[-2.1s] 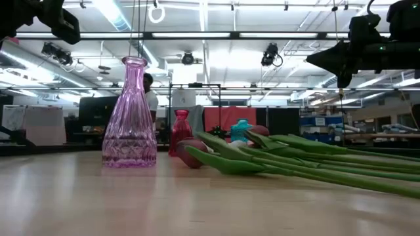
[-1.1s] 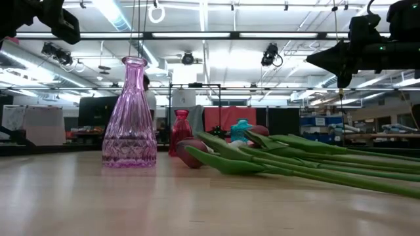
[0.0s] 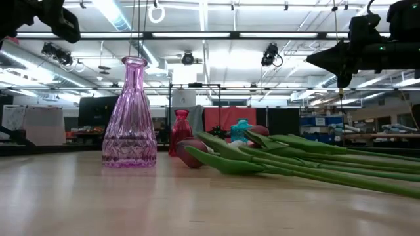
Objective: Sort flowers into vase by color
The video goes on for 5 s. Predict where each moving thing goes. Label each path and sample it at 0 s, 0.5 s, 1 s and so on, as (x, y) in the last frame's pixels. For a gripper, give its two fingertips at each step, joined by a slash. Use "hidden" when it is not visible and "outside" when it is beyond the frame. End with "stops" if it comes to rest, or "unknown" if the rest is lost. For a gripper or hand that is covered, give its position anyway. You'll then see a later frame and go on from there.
pink tulip: (328, 148) (328, 148) (328, 148) (328, 148) (328, 148) (328, 148) (328, 148) (316, 140) (255, 97) (220, 64) (202, 38)
robot's left gripper: outside outside outside (106, 36)/(105, 24) (114, 46)/(113, 35) (121, 57)/(122, 46) (122, 59)/(123, 48) (121, 60)/(120, 49) (114, 44)/(112, 34) (117, 53)/(115, 43) (117, 59)/(116, 48)
robot's right gripper: (306, 60)/(306, 61) (307, 49)/(307, 50) (310, 36)/(310, 37) (299, 74)/(299, 75) (287, 81)/(287, 83) (319, 129)/(321, 130) (347, 151)/(349, 151) (352, 163)/(352, 163) (289, 126)/(289, 126) (208, 55)/(208, 55) (192, 35)/(192, 35)

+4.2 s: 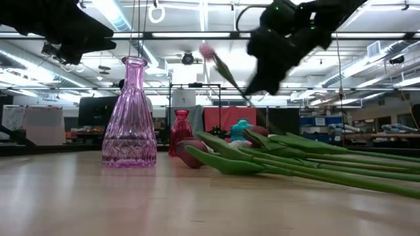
pink tulip: (231, 79) (213, 53) (194, 28) (197, 44) (199, 61) (200, 71) stops
robot's left gripper: (116, 45)/(113, 34) (117, 59)/(116, 49) (117, 59)/(116, 48) (118, 55)/(118, 45) (118, 54)/(117, 45) (117, 50)/(116, 43) (117, 55)/(115, 48) (117, 55)/(115, 49) (117, 55)/(115, 49) (117, 55)/(115, 48) (107, 50)/(104, 42)
robot's right gripper: (239, 92)/(239, 92) (200, 41)/(200, 41) (193, 38)/(193, 38) (187, 56)/(187, 56) (211, 84)/(213, 88) (271, 121)/(273, 125) (295, 143)/(297, 146) (300, 145)/(303, 147) (292, 151)/(295, 152) (303, 161)/(304, 161) (282, 132)/(282, 133)

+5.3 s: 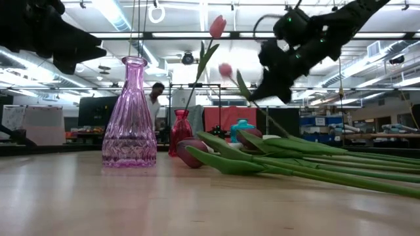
pink tulip: (249, 96) (214, 64) (186, 47) (179, 43) (180, 49) (177, 60) (173, 71) (169, 81) stops
robot's left gripper: (105, 52)/(100, 43) (107, 47)/(102, 36) (106, 47)/(102, 35) (107, 43)/(103, 30) (107, 42)/(103, 29) (107, 45)/(103, 33) (107, 53)/(105, 43) (107, 53)/(105, 43) (107, 55)/(105, 45) stops
robot's right gripper: (247, 97)/(247, 97) (212, 61)/(212, 61) (185, 40)/(185, 41) (178, 39)/(178, 39) (179, 49)/(178, 49) (188, 57)/(187, 62) (217, 76)/(218, 78) (264, 103)/(265, 107) (319, 129)/(319, 133) (339, 133)/(338, 135) (362, 156)/(362, 159)

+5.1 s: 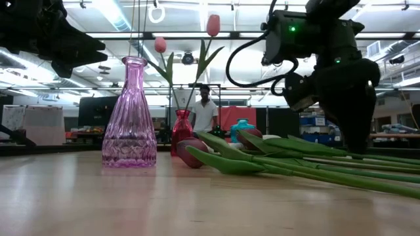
white tulip: (320, 147) (312, 145) (281, 136) (264, 100) (247, 63) (245, 62) (247, 69) (249, 77) (248, 74) (238, 74) (233, 75)
robot's left gripper: (107, 57)/(104, 47) (106, 56)/(103, 45) (105, 55)/(102, 42) (105, 56)/(102, 43) (106, 54)/(103, 41) (107, 54)/(104, 41) (107, 55)/(106, 43) (107, 50)/(102, 39) (106, 49)/(101, 38) (107, 50)/(103, 39) (106, 42)/(100, 29)
robot's right gripper: (359, 157)/(359, 159) (343, 159)/(343, 159) (284, 139)/(284, 140) (245, 88)/(245, 89) (238, 54)/(238, 54) (244, 54)/(244, 55) (236, 68)/(236, 69) (248, 85)/(249, 90) (271, 104)/(273, 108) (288, 139)/(287, 140) (297, 155)/(296, 155)

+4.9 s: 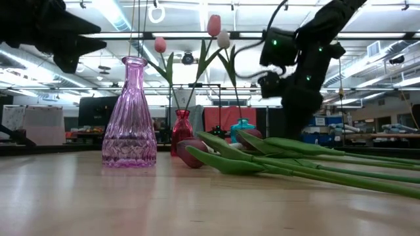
pink tulip: hidden hidden hidden hidden hidden hidden hidden (200, 10) (202, 14) (202, 13) (192, 8)
robot's left gripper: (106, 44)/(100, 31) (104, 36)/(96, 24) (104, 32)/(95, 19) (105, 32)/(97, 19) (108, 34)/(103, 22) (114, 44)/(112, 34) (141, 42)/(141, 33) (189, 40)/(192, 31) (202, 47)/(203, 37) (207, 33)/(208, 22) (210, 29)/(210, 28)
robot's right gripper: (286, 147)/(286, 147) (301, 157)/(301, 158) (292, 144)/(292, 144) (280, 134)/(280, 135) (278, 161)/(278, 160) (246, 107)/(246, 107) (201, 33)/(201, 33) outside (198, 9)/(198, 9) stops

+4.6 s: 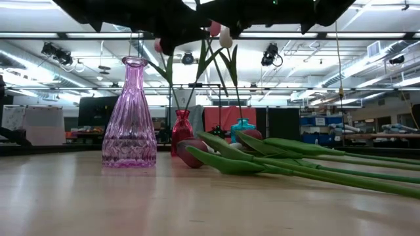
pink tulip: (201, 70) (201, 70) (201, 70) (201, 70) (201, 70) (199, 68) (195, 65) stops
pink tulip: (201, 13) (189, 7) (178, 7) (176, 25) (180, 31) (181, 41) (181, 61) (178, 66) (171, 64) (161, 66) (161, 66)
white tulip: (298, 157) (298, 157) (298, 157) (298, 157) (298, 157) (298, 157) (298, 157) (298, 157) (298, 157) (298, 157) (285, 138)
dark purple tulip: (310, 151) (310, 151) (310, 151) (310, 151) (310, 151) (310, 151) (310, 151) (310, 151) (310, 151) (310, 151) (297, 135)
robot's left gripper: (209, 34)/(210, 24) (209, 29)/(209, 28) (178, 32)/(178, 32) (181, 53)/(181, 53) (181, 54)/(181, 54) (188, 70)/(188, 70) (179, 87)/(182, 85) (158, 77)/(160, 73) (140, 69)/(140, 62) (118, 55)/(114, 45) (107, 47)/(102, 35)
robot's right gripper: (198, 10)/(198, 10) (198, 6)/(198, 8) (216, 43)/(214, 49) (227, 75)/(226, 79) (237, 90)/(237, 95) (234, 79)/(233, 84) (236, 83)/(235, 89) (258, 106)/(259, 111) (302, 114)/(300, 120) (346, 138)/(345, 144) (340, 165)/(340, 166)

